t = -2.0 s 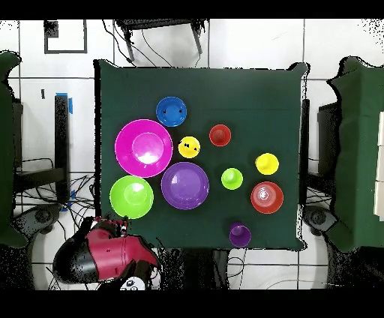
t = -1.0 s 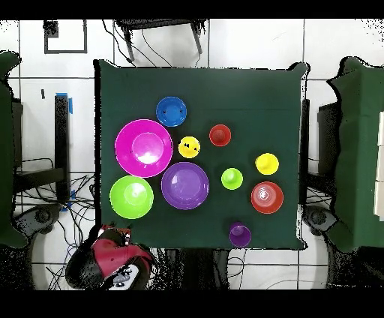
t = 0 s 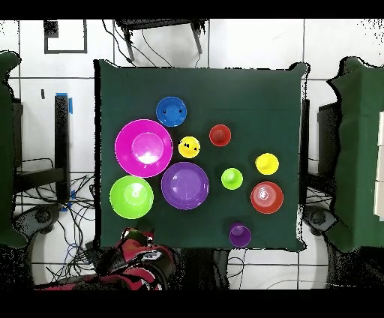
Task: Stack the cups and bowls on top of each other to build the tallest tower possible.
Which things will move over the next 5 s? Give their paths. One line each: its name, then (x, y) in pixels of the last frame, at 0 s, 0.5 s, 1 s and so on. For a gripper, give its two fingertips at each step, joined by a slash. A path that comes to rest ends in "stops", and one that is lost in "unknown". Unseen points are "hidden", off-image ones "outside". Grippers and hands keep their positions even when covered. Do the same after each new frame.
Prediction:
lime green bowl: (131, 197) (131, 197) (131, 197) (131, 197) (131, 197) (131, 197) (131, 197) (131, 197) (131, 197) (130, 194) (128, 186)
robot gripper: (137, 222)/(153, 224) (142, 226)/(158, 230) (145, 224)/(162, 229) (150, 220)/(167, 224) (148, 222)/(165, 227) (142, 226)/(157, 230) (138, 224)/(154, 227) (138, 220)/(154, 225) (139, 220)/(155, 225) (136, 216)/(152, 221) (131, 208)/(148, 214)

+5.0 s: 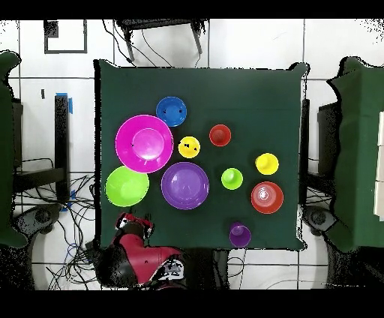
lime green bowl: (128, 186) (125, 185) (124, 188) (129, 197) stops
robot gripper: (131, 208)/(148, 214) (131, 204)/(147, 210) (130, 203)/(147, 209) (129, 201)/(145, 207) (126, 201)/(142, 206) (130, 204)/(146, 210) (136, 206)/(151, 214) (139, 205)/(154, 214) (139, 201)/(154, 210) (143, 197)/(158, 207) (150, 201)/(164, 212)

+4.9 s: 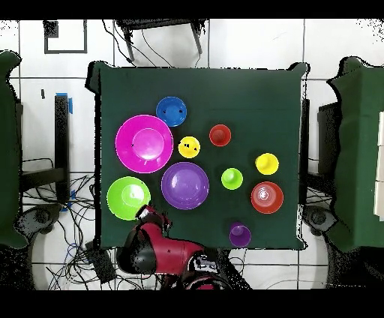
robot gripper: (149, 201)/(164, 211) (150, 203)/(164, 213) (145, 199)/(160, 209) (143, 193)/(159, 202) (141, 194)/(157, 204) (140, 201)/(154, 210) (139, 209)/(150, 216) (141, 212)/(146, 215) (142, 211)/(146, 214) (142, 209)/(146, 212) (141, 205)/(145, 207)

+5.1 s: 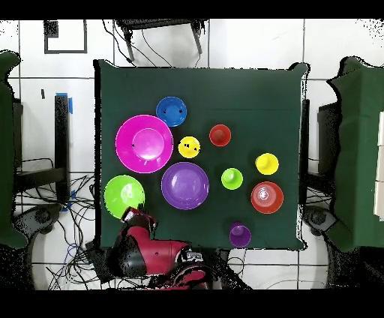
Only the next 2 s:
lime green bowl: (125, 197) (127, 192) (130, 190) (134, 191) (135, 192)
robot gripper: (140, 204)/(145, 206) (143, 201)/(147, 203) (147, 200)/(151, 202) (151, 200)/(155, 203) (152, 201)/(156, 203)

